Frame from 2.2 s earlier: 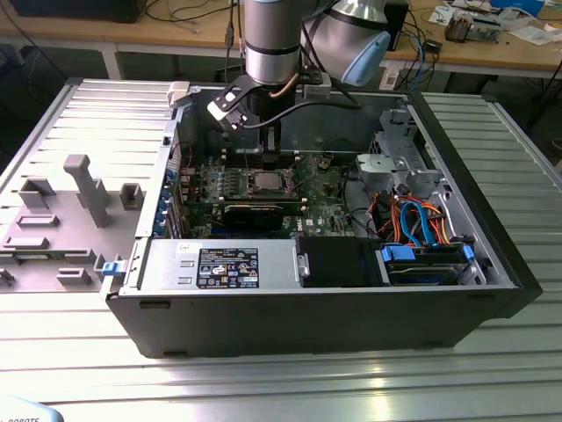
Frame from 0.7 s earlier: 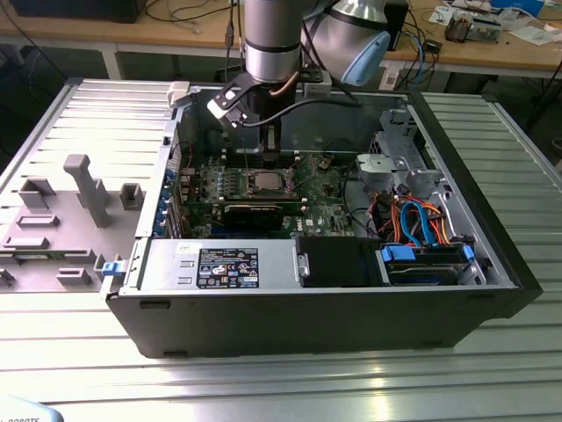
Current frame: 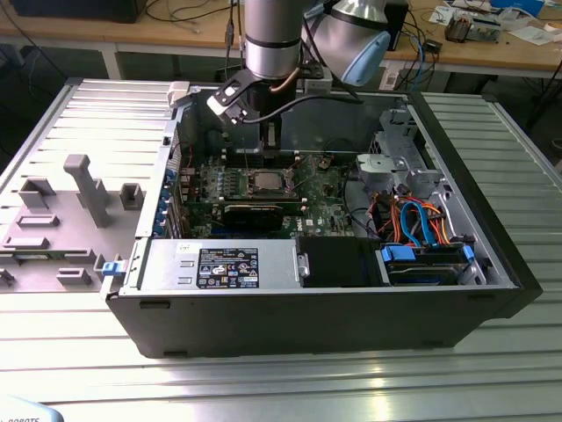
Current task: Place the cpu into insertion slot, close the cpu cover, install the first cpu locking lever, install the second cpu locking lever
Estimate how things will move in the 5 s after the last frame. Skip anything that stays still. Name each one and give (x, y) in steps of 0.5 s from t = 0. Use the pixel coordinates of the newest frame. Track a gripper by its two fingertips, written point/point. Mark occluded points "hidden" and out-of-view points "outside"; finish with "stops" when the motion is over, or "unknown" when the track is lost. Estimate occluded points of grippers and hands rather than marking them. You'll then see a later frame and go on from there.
gripper: (269, 166)/(269, 166) (269, 162)/(269, 162) (269, 162)/(269, 161) (269, 161)/(269, 160) (269, 159)/(269, 159) (269, 157)/(269, 157) (270, 155)/(270, 155) stops

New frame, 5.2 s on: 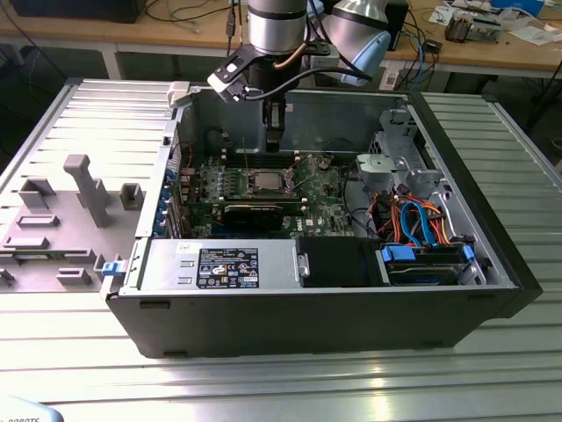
gripper: (272, 151)/(272, 151) (272, 151)/(272, 151) (273, 151)/(273, 151) (274, 151)/(274, 151) (274, 151)/(274, 151) (274, 151)/(274, 151) (274, 152)/(274, 151) (277, 152)/(277, 151) (280, 152)/(280, 151) stops

